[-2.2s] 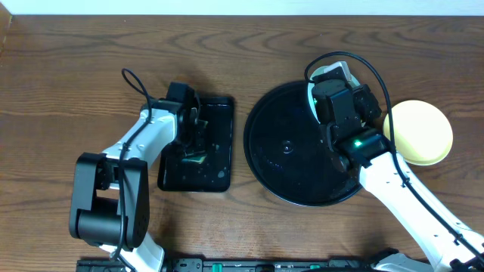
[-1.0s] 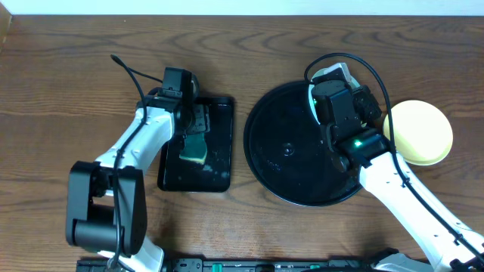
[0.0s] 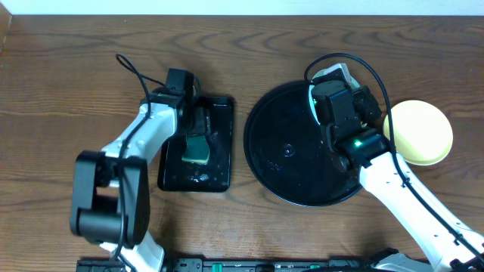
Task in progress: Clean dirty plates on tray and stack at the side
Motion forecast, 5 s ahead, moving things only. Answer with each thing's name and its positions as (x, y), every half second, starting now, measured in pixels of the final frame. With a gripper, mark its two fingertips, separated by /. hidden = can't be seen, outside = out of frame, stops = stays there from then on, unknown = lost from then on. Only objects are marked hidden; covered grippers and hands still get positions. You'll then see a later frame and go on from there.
pale green plate: (337, 98) (337, 98) (339, 97) (346, 99) (376, 112) (421, 128) (418, 132) stops
robot's left gripper: (179, 128)/(205, 128) (175, 130)/(202, 129) (175, 131)/(202, 131) (175, 131)/(202, 131) (175, 131)/(202, 131) (175, 131)/(202, 131) (175, 132)/(202, 131) (162, 151)/(190, 148) (145, 153)/(176, 147) (147, 159)/(178, 156) (147, 162)/(178, 159)
robot's right gripper: (362, 91)/(362, 91) (362, 91)/(362, 91) (365, 89)/(365, 89) (366, 97)/(366, 97) (422, 121)/(422, 121) (458, 149)/(458, 149) (409, 122)/(431, 140) (355, 135)/(387, 147) (355, 152)/(391, 162) (358, 157)/(398, 161) (360, 163)/(402, 167)

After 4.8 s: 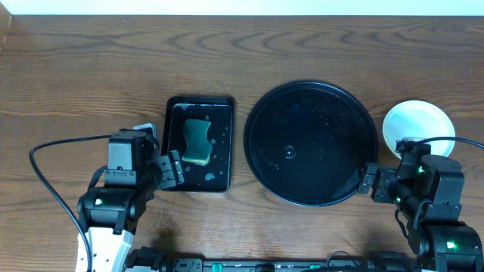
robot's left gripper: (146, 162)/(178, 159) (147, 162)/(178, 159) (147, 162)/(178, 159) (147, 163)/(178, 160) (147, 163)/(178, 160) (147, 163)/(178, 160) (147, 163)/(178, 160) (146, 163)/(178, 160) (139, 178)/(174, 175) (140, 167)/(179, 167) (132, 150)/(173, 150)
robot's right gripper: (360, 163)/(401, 167) (360, 163)/(402, 167) (363, 166)/(405, 170) (368, 153)/(412, 152) (358, 151)/(399, 150) (356, 155)/(398, 154) stops

